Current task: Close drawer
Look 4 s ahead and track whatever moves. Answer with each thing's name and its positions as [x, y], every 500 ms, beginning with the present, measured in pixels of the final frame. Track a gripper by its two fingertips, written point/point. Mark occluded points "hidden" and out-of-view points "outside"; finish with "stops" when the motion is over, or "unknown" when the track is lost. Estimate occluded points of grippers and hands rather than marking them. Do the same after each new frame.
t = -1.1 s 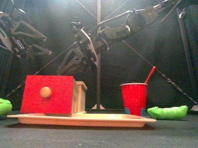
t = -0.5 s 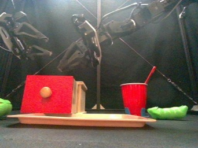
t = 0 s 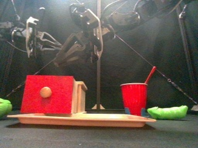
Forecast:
red drawer with wooden knob: [50, 95] [50, 95] [50, 95] [50, 95] [53, 96] [57, 97] [60, 98] stops
left gripper: [63, 47]/[62, 49] [70, 74]/[69, 76] [71, 90]/[70, 91] [72, 91]/[71, 92] [72, 91]/[71, 92] [72, 91]/[71, 92] [72, 90]/[71, 91] [71, 85]/[69, 86] [64, 57]/[63, 60]
right gripper: [54, 63]/[57, 66] [54, 71]/[57, 74] [51, 74]/[54, 76] [50, 77]/[53, 80] [52, 81]/[55, 83] [55, 83]/[58, 85] [60, 85]/[62, 87] [59, 83]/[61, 85] [56, 69]/[58, 71]

